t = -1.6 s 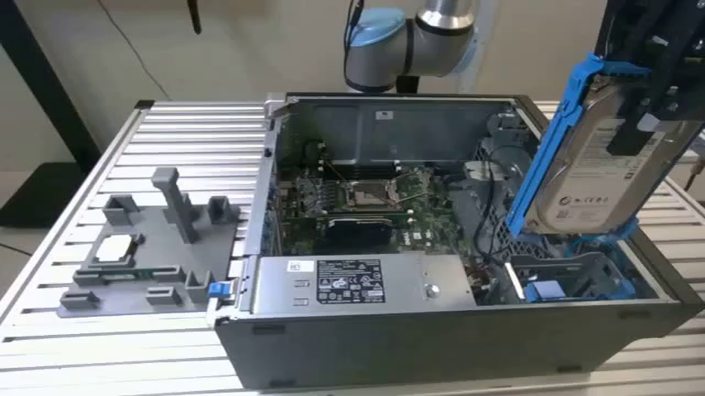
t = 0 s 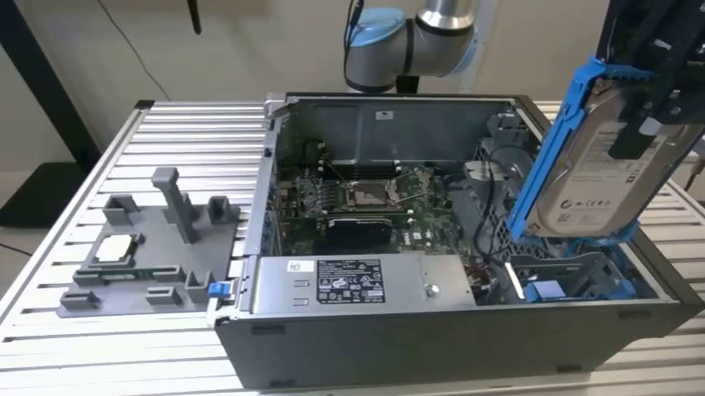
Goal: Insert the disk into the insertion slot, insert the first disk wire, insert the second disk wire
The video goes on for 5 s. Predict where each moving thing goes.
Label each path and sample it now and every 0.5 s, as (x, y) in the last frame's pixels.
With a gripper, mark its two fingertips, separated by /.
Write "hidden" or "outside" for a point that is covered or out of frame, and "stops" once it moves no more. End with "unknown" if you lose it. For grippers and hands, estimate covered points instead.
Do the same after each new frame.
hard disk in blue caddy: (609, 160) (610, 168) (611, 176) (611, 184) (611, 182) (610, 180) (612, 180) (614, 183) (613, 188) (611, 195) (612, 199)
gripper: (585, 113)/(650, 179) (590, 123)/(657, 192) (593, 135)/(661, 208) (589, 133)/(652, 208) (588, 132)/(647, 208) (588, 130)/(645, 206) (589, 130)/(645, 206) (591, 133)/(648, 209) (589, 137)/(645, 213) (586, 144)/(641, 219) (589, 146)/(642, 222)

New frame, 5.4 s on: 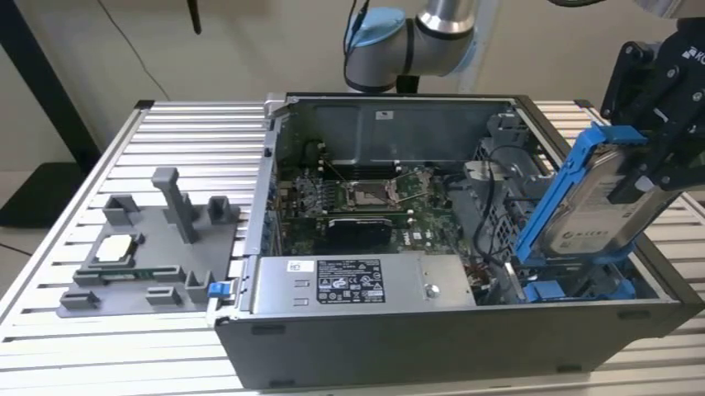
hard disk in blue caddy: (613, 201) (610, 206) (607, 210) (604, 214) (603, 218) (601, 221) (599, 224) (599, 225) (601, 225) (602, 223) (604, 220)
gripper: (590, 150)/(642, 224) (590, 153)/(642, 228) (587, 158)/(637, 233) (585, 163)/(634, 237) (583, 166)/(631, 240) (582, 170)/(629, 243) (578, 176)/(624, 249) (577, 178)/(622, 251) (578, 178)/(624, 251) (580, 178)/(626, 251) (583, 175)/(629, 249)

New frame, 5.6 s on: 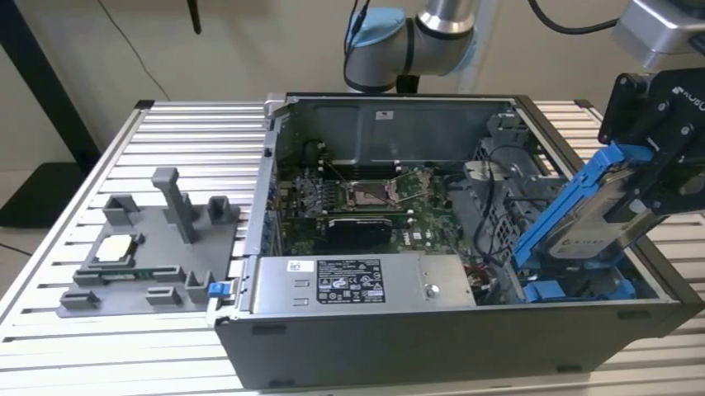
hard disk in blue caddy: (607, 216) (600, 224) (594, 235) (583, 252) (579, 256) (572, 266) (556, 287) (550, 295) stops
gripper: (589, 167)/(638, 241) (592, 168)/(642, 241) (594, 172)/(647, 245) (594, 173)/(647, 246) (593, 173)/(646, 246) (592, 174)/(645, 247) (592, 174)/(645, 247) (586, 170)/(637, 241) (575, 166)/(623, 236) (569, 165)/(617, 233) (562, 163)/(609, 231)

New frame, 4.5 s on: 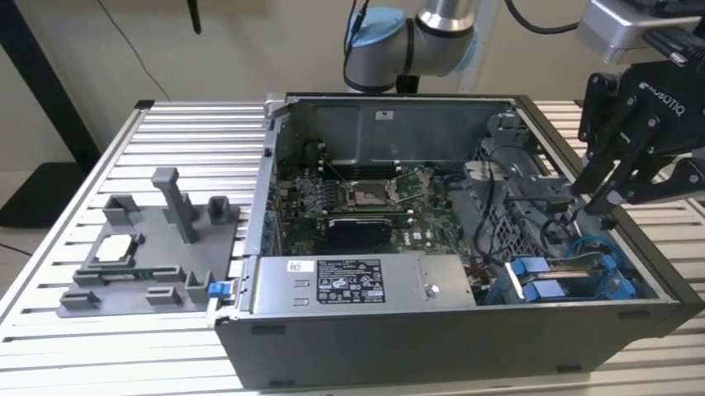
gripper: (569, 165)/(617, 233) (562, 163)/(609, 231) (555, 162)/(601, 227) (550, 163)/(595, 226) (547, 165)/(591, 228) (544, 167)/(587, 230) (542, 170)/(584, 232) (541, 171)/(583, 233) (555, 208)/(555, 208) stops

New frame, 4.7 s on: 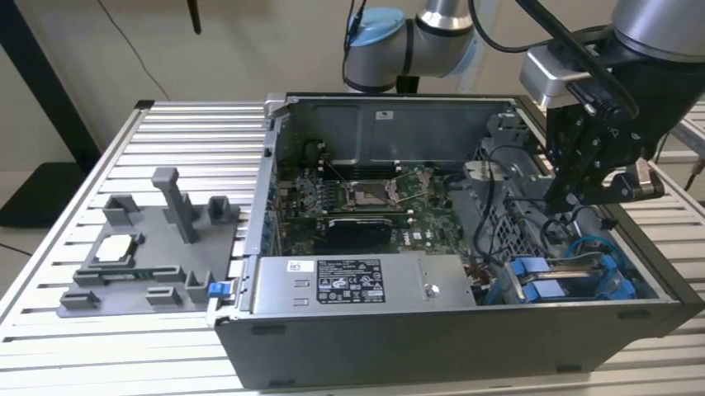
black disk wire with connector: (557, 205) (557, 205) (559, 206) (562, 208) (567, 211) (571, 213) (575, 215) (578, 216) (582, 218) stops
gripper: (554, 208)/(554, 208) (554, 208)/(554, 208) (555, 208)/(555, 208) (559, 210)/(559, 210) (564, 212)/(564, 212) (569, 215)/(569, 215) (574, 217)/(574, 217) (578, 218)/(578, 218) (582, 219)/(582, 219) stops

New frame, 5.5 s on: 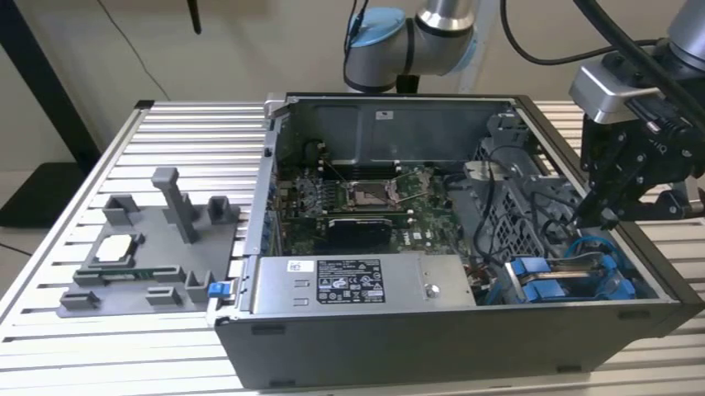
black disk wire with connector: (585, 220) (585, 221) (584, 223) (584, 224) (585, 227) (586, 231) (587, 235) (587, 238) (587, 241) (587, 244) (586, 247)
gripper: (585, 220)/(585, 220) (584, 221)/(584, 221) (583, 223)/(583, 223) (582, 224)/(582, 224) (585, 228)/(585, 228) (586, 233)/(586, 233) (585, 236)/(585, 236) (585, 239)/(585, 239) (585, 242)/(585, 242) stops

